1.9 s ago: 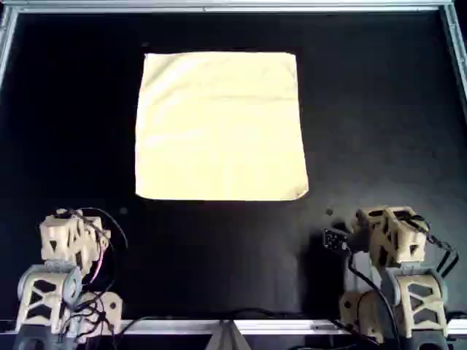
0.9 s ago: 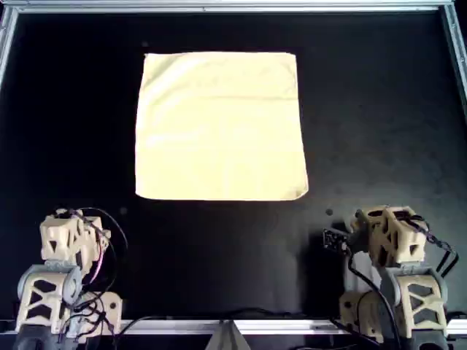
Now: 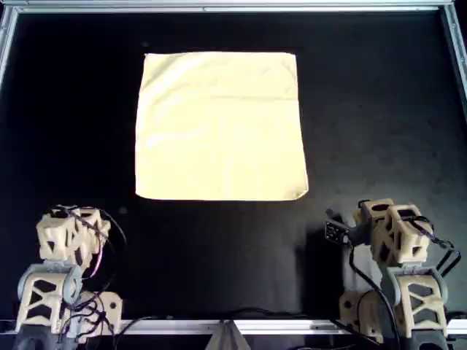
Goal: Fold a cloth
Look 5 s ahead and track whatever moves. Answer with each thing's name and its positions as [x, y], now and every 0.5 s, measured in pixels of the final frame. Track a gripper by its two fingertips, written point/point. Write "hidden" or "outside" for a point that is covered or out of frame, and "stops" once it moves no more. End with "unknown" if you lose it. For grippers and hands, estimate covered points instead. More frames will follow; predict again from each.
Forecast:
left gripper: [98, 217]/[93, 217] [112, 190]/[107, 191] [115, 194]/[110, 194] [130, 197]/[125, 195] [141, 199]/[133, 193] [143, 201]/[129, 187] [147, 196]/[132, 181] [149, 190]/[135, 178] [146, 187]/[141, 184] [145, 185]/[141, 183] [146, 176]/[142, 173]
right gripper: [359, 203]/[363, 201] [358, 189]/[363, 187] [331, 196]/[335, 193] [313, 196]/[318, 192] [300, 194]/[307, 187] [298, 192]/[308, 176] [294, 191]/[306, 176] [292, 190]/[303, 177] [295, 187]/[299, 183] [295, 184]/[299, 180] [295, 171]/[299, 168]

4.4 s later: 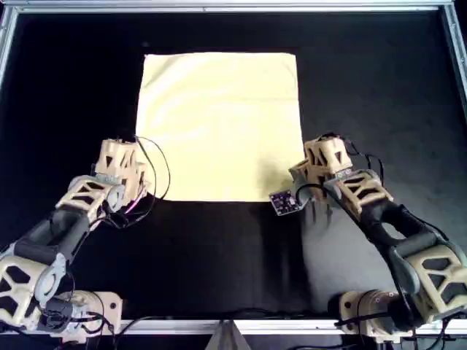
pale yellow cloth: [220, 128] [220, 127] [220, 125] [220, 124] [219, 109] [219, 102] [220, 98] stops
left gripper: [144, 187]/[141, 184] [146, 178]/[142, 175] [147, 168]/[143, 166] [148, 159]/[144, 156] [145, 119]/[142, 116] [144, 91]/[141, 88] [144, 75]/[141, 73] [145, 74]/[142, 72] [146, 73]/[135, 68] [124, 73]/[112, 67] [74, 82]/[63, 79]
right gripper: [295, 187]/[299, 183] [295, 174]/[299, 170] [296, 161]/[300, 157] [296, 148]/[300, 144] [293, 107]/[296, 103] [293, 86]/[296, 83] [293, 77]/[297, 74] [291, 79]/[295, 76] [290, 72]/[298, 61] [301, 76]/[309, 65] [344, 77]/[352, 69]

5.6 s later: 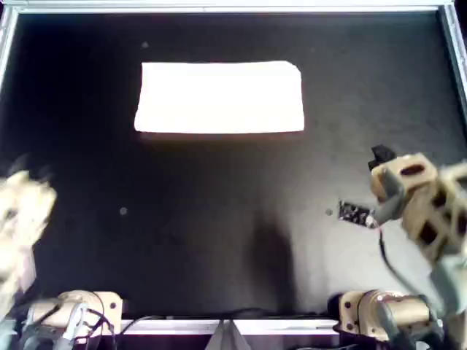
left gripper: [50, 171]/[42, 170] [75, 179]/[69, 178] [101, 187]/[96, 187] [113, 195]/[109, 195] [116, 192]/[111, 191] [122, 183]/[116, 181] [135, 166]/[125, 161] [151, 145]/[134, 136] [153, 133]/[137, 121] [151, 128]/[140, 120] [149, 127]/[142, 121]
right gripper: [373, 149]/[381, 146] [364, 164]/[371, 161] [356, 179]/[361, 177] [353, 184]/[358, 183] [345, 179]/[350, 176] [322, 173]/[328, 169] [303, 161]/[311, 154] [290, 143]/[302, 131] [289, 130]/[301, 117] [290, 120]/[296, 114] [291, 120]/[296, 115]

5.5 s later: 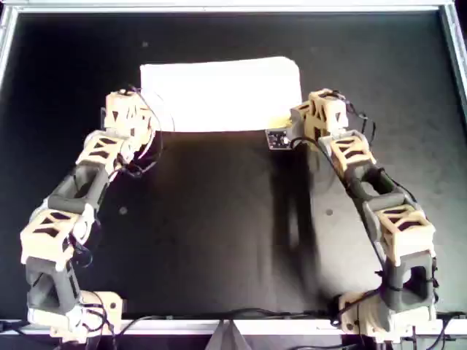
pale yellow cloth: [220, 96] [221, 106] [220, 136] [227, 157] [233, 167] stops
left gripper: [147, 125]/[144, 122] [148, 134]/[144, 131] [145, 166]/[141, 163] [151, 184]/[147, 182] [155, 192]/[149, 186] [150, 192]/[140, 181] [137, 187]/[128, 180] [113, 186]/[108, 186] [108, 188]/[104, 189] stops
right gripper: [292, 120]/[296, 116] [294, 130]/[297, 126] [295, 161]/[299, 158] [303, 187]/[306, 184] [306, 203]/[312, 197] [309, 200]/[317, 189] [320, 197]/[329, 189] [337, 185]/[343, 182] [338, 187]/[344, 184] [317, 206]/[325, 195] [311, 204]/[318, 195]

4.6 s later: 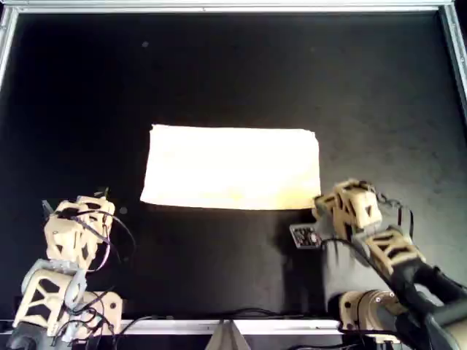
pale yellow cloth: [232, 168] [232, 168] [232, 168] [226, 166] [219, 163] [210, 164] [199, 166] [188, 168] [183, 168] stops
right gripper: [312, 210]/[321, 197] [310, 203]/[317, 194] [309, 196]/[313, 192] [291, 179]/[295, 175] [274, 162]/[278, 158] [244, 162]/[248, 157] [206, 172]/[210, 168] [168, 182]/[171, 178] [161, 187]/[165, 180] [173, 188]/[179, 176] [215, 187]/[221, 177]

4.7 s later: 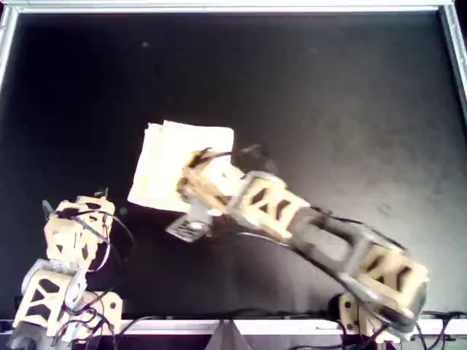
left gripper: [108, 188]/[104, 189] [104, 192]/[100, 192] [100, 196]/[96, 196] [96, 200]/[92, 200] [93, 214]/[89, 214] [93, 230]/[89, 230] stops
right gripper: [178, 188]/[185, 175] [239, 187]/[245, 178] [300, 186]/[306, 180] [360, 184]/[367, 183] [368, 182]/[374, 181] [360, 216]/[365, 214] stops

